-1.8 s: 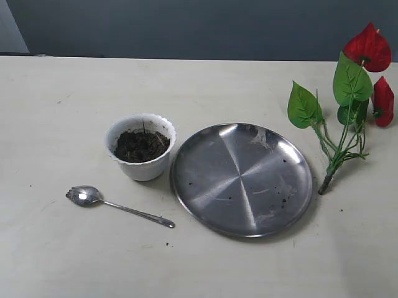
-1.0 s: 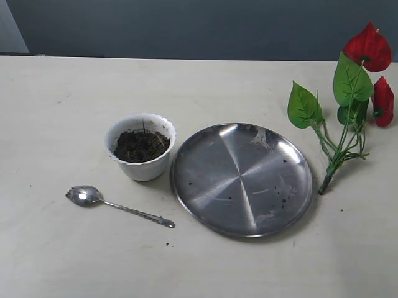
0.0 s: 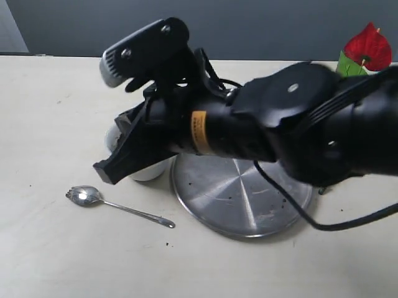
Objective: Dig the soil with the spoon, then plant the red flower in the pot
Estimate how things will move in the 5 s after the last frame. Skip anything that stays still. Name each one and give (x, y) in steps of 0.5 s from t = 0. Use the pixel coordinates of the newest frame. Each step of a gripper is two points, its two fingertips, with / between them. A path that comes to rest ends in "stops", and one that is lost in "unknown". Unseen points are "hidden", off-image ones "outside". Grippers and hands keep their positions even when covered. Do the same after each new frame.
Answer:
robot's right gripper: (125, 120)/(125, 120) (163, 198)/(163, 198) (145, 222)/(148, 216) (136, 236)/(148, 217) (144, 227)/(147, 223) (147, 228)/(147, 228) (152, 237)/(153, 236) (143, 249)/(157, 228) (138, 244)/(153, 222) (135, 230)/(148, 207) (143, 234)/(151, 221)

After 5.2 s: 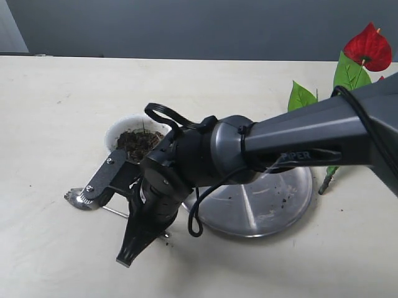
metal spoon: (114, 212) (100, 212) (84, 184) hidden hidden hidden (186, 152) (189, 155) (197, 136) (246, 122) (251, 143)
robot's right gripper: (146, 230)/(148, 225) (134, 230)/(137, 224) (166, 161)/(169, 156) (300, 146)/(303, 141) (284, 175)/(286, 170) (221, 148)/(222, 142) (229, 156)/(231, 150) (222, 168)/(223, 163) (229, 146)/(232, 141) (271, 156)/(276, 154) (264, 169)/(269, 167)

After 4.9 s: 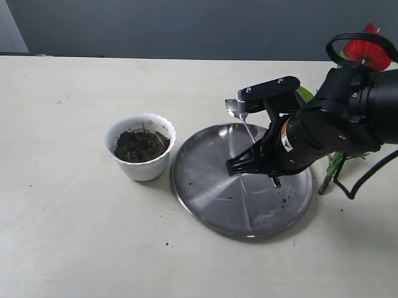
metal spoon: (252, 138) (245, 163) (242, 174) stops
red flower with green leaves: (346, 104) (346, 104) (346, 104) (346, 104) (346, 105) (350, 97) (336, 41) (198, 23) (115, 12) (105, 38) (92, 65)
robot's right gripper: (265, 166)/(270, 164) (258, 188)/(263, 186) (267, 182)/(291, 174) (347, 124)/(373, 130) (341, 114)/(369, 126) (359, 138)/(362, 139) (367, 44)/(369, 45) outside (153, 24)/(154, 23) (150, 78)/(151, 78) (130, 92)/(131, 91)

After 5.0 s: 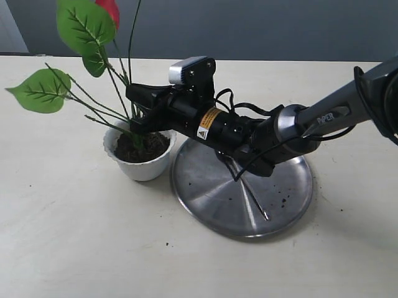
red flower with green leaves: (92, 65) (88, 70) (86, 71) stops
robot's right gripper: (130, 92)/(131, 91) (128, 97)/(129, 97) (128, 99)/(129, 98) (126, 120)/(137, 115) (124, 123)/(137, 118) (157, 108)/(171, 102) (326, 92)/(326, 92) (364, 60)/(364, 61) outside outside outside

